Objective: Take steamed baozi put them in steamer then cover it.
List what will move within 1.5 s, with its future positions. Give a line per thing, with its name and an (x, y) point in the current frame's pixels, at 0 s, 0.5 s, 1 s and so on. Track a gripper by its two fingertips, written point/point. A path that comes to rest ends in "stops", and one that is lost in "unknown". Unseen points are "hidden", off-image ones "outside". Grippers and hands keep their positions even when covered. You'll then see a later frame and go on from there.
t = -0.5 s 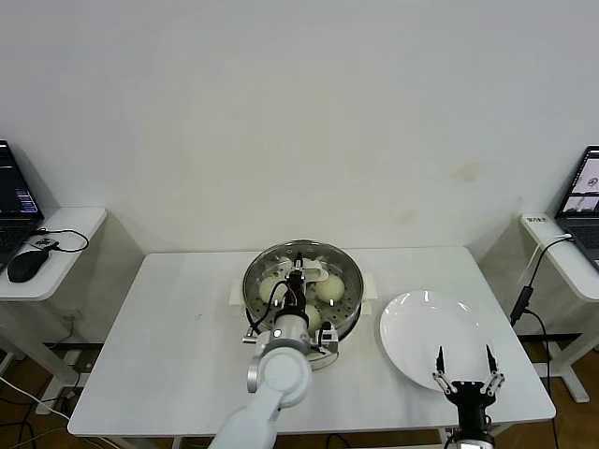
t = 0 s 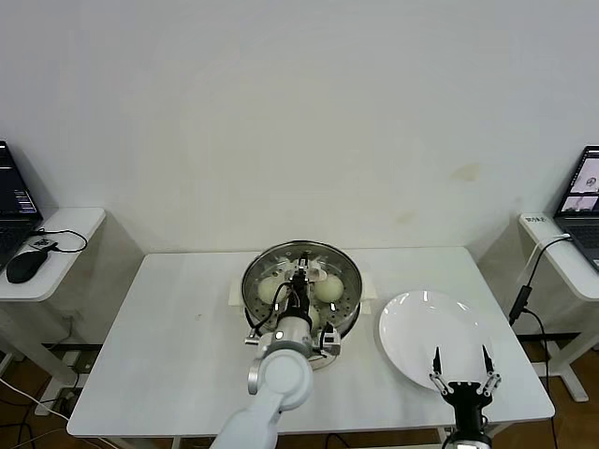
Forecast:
robot's left gripper: (306, 254)/(306, 257) (301, 250)/(303, 269) (236, 274)/(259, 301) (169, 325)/(213, 336)
robot's right gripper: (487, 348)/(442, 348) (480, 349)/(436, 350) (479, 350)/(435, 351) (463, 361)/(420, 366)

